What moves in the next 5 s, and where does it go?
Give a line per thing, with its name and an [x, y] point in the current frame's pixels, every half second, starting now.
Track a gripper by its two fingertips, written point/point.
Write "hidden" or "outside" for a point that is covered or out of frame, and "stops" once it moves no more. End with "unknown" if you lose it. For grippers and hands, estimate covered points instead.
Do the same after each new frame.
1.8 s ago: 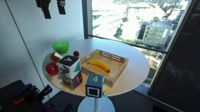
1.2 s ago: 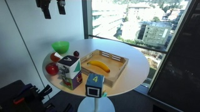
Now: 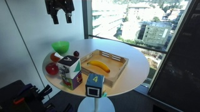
gripper: [69, 24]/[57, 25] [74, 29]/[63, 28] [81, 34]/[72, 32] [88, 41]/[80, 38] [89, 44]/[82, 40] [89, 45]/[82, 41] [91, 50]/[85, 46] [93, 56]/[89, 51] [95, 59]/[92, 54] [98, 61]/[95, 56] [98, 62]/[95, 57]

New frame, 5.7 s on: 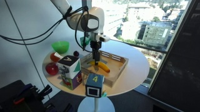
yellow banana: [99, 66] [100, 66] [101, 66] [102, 63] [100, 58] [96, 52] [92, 46] [87, 44] [84, 43] [81, 45] [79, 47]
gripper: [96, 65]/[94, 59] [96, 66]/[94, 61] [95, 66]/[94, 63] [95, 64]/[94, 62] [93, 60]/[92, 58] [91, 53]/[89, 51] [86, 47]/[84, 46] [81, 46]/[79, 46] [78, 46]/[76, 46] [76, 48]/[73, 47] [73, 50]/[70, 49]

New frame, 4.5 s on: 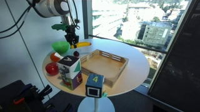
yellow banana: [81, 45] [79, 47] [78, 50] [78, 56] [77, 56] stops
gripper: [76, 48]/[72, 47] [73, 51]/[70, 50] [73, 53]/[70, 52] [74, 53]/[68, 51] [75, 53]/[68, 50] [76, 51]/[69, 48] [76, 48]/[70, 46] [76, 48]/[69, 46] [76, 48]/[69, 46] [76, 48]/[69, 46] [77, 48]/[70, 46]

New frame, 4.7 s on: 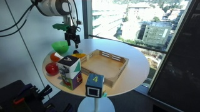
dark purple plum: [76, 53] [76, 53] [76, 53] [76, 53] [76, 53] [76, 53] [76, 52] [76, 52] [77, 52] [77, 49] [77, 46]
gripper: [77, 48]/[70, 46] [78, 48]/[71, 46] [78, 50]/[71, 47] [79, 51]/[72, 48] [79, 51]/[72, 49] [79, 52]/[72, 50] [80, 53]/[73, 51] [79, 53]/[74, 52] [79, 52]/[75, 51] [79, 50]/[75, 49] [80, 46]/[75, 45]

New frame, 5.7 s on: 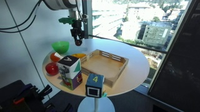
dark purple plum: [78, 43] [81, 45] [83, 48] [86, 53] [88, 57] [88, 59] [89, 61] [90, 68] [98, 68] [104, 65] [107, 62]
gripper: [81, 44]/[76, 42] [82, 44]/[78, 43] [86, 49]/[82, 47] [88, 55]/[85, 52] [91, 59]/[87, 56] [91, 61]/[88, 58] [91, 63]/[88, 60] [91, 62]/[86, 58] [90, 60]/[84, 55] [87, 54]/[81, 50] [81, 49]/[75, 46]

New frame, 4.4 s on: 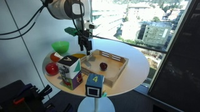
dark purple plum: [103, 66] [106, 62] [108, 60] [108, 60] stops
gripper: [88, 55]/[83, 51] [82, 50]/[77, 46] [78, 46]/[71, 43] [76, 44]/[69, 41] [75, 44]/[69, 41] [75, 44]/[68, 41] [75, 47]/[68, 44] [76, 49]/[68, 45] [74, 50]/[65, 47] [73, 54]/[64, 50] [74, 59]/[64, 54]

